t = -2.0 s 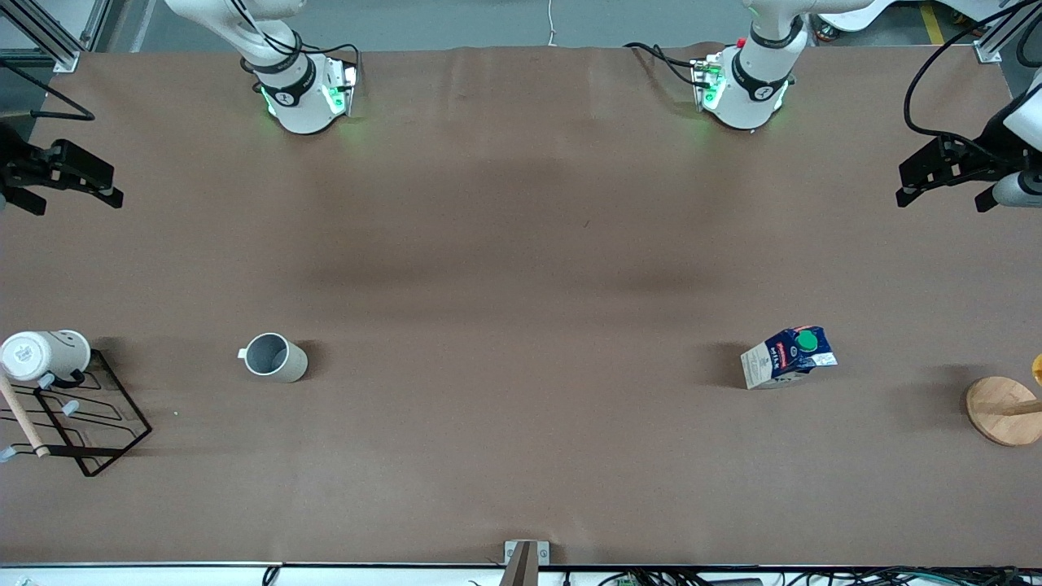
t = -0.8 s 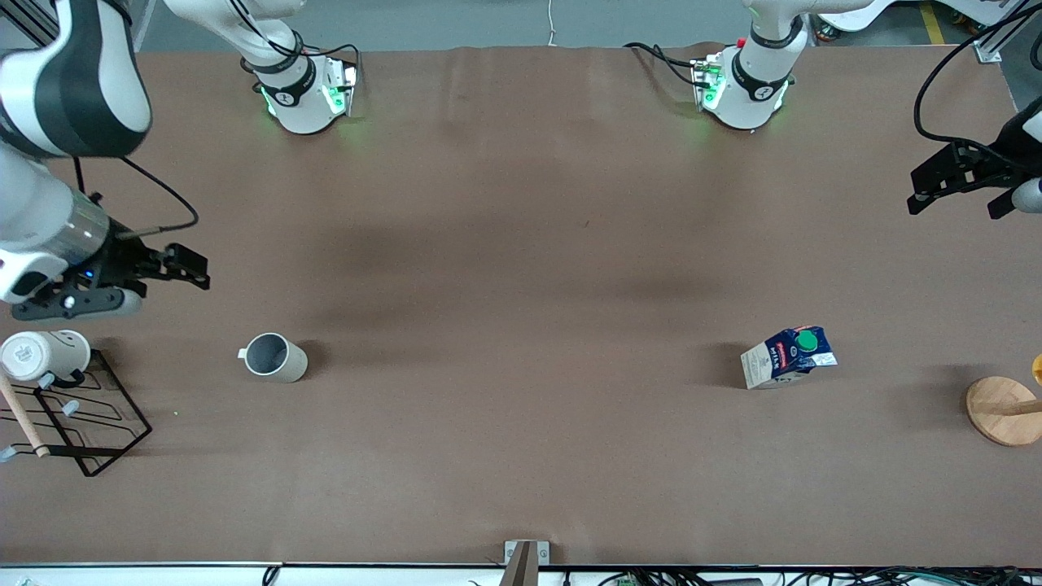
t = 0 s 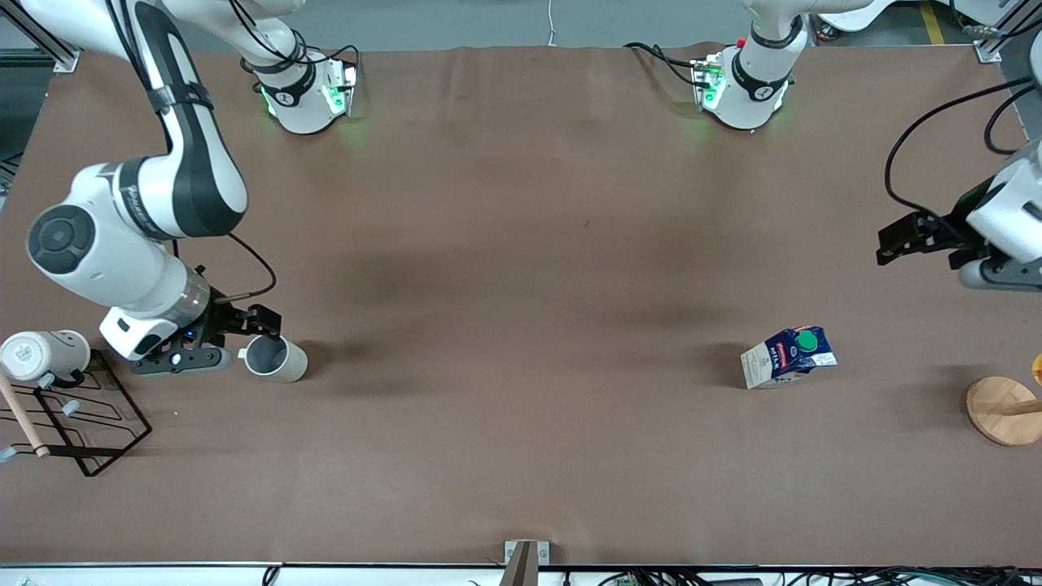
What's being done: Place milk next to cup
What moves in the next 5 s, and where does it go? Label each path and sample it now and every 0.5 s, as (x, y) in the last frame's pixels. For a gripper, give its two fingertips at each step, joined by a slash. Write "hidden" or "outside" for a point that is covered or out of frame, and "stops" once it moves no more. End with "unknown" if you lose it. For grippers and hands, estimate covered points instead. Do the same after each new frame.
grey mug: (274, 356) (274, 356) (274, 356) (274, 356) (276, 357) (305, 354) (377, 335) (449, 315) (491, 312) (498, 320) (497, 319)
blue and white milk carton: (788, 356) (788, 356) (788, 356) (788, 356) (789, 357) (793, 361) (800, 364) (806, 368) (803, 365) (779, 358) (726, 343)
robot's left gripper: (881, 260)/(948, 264) (840, 305)/(899, 307) (796, 345)/(849, 344) (787, 359)/(836, 358) (786, 360)/(828, 359) (791, 360)/(820, 360) (797, 363)/(823, 362) (807, 365)/(834, 364) (809, 360)/(836, 359) (779, 356)/(807, 353) (722, 346)/(749, 342)
robot's right gripper: (223, 341)/(275, 335) (245, 356)/(293, 351) (255, 363)/(301, 359) (266, 359)/(309, 357) (289, 359)/(303, 359) (297, 360)/(299, 360) (358, 341)/(360, 341) (464, 303)/(466, 303) (510, 310)/(512, 310) (500, 317)/(518, 318) (486, 313)/(531, 315)

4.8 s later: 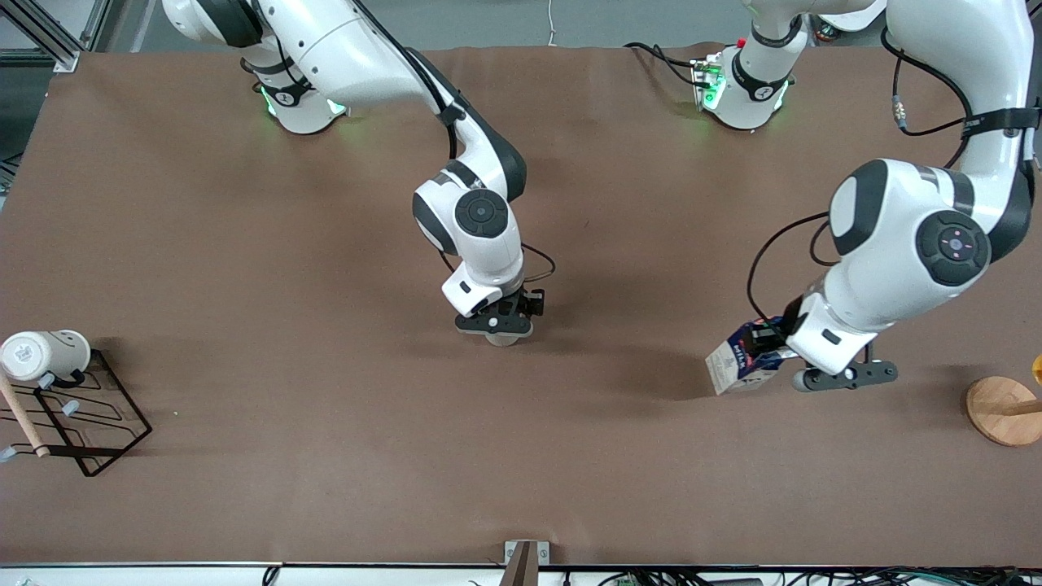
blue and white milk carton: (751, 355) (689, 325) (625, 293) (546, 234) (522, 230) (508, 242) (505, 254) stops
robot's left gripper: (749, 352)/(776, 348) (680, 329)/(707, 325) (621, 283)/(649, 282) (531, 215)/(560, 215) (505, 212)/(533, 212) (493, 226)/(518, 228) (491, 241)/(516, 243) (489, 244)/(514, 247) (479, 241)/(518, 245) (472, 249)/(522, 250) (611, 325)/(664, 307)
robot's right gripper: (491, 315)/(527, 317) (479, 300)/(527, 303) (354, 313)/(406, 315) (173, 282)/(228, 281) (29, 239)/(90, 236) outside/(45, 217) outside/(70, 212) (9, 220)/(82, 213) (19, 222)/(91, 217) (22, 220)/(93, 215) (26, 215)/(96, 212)

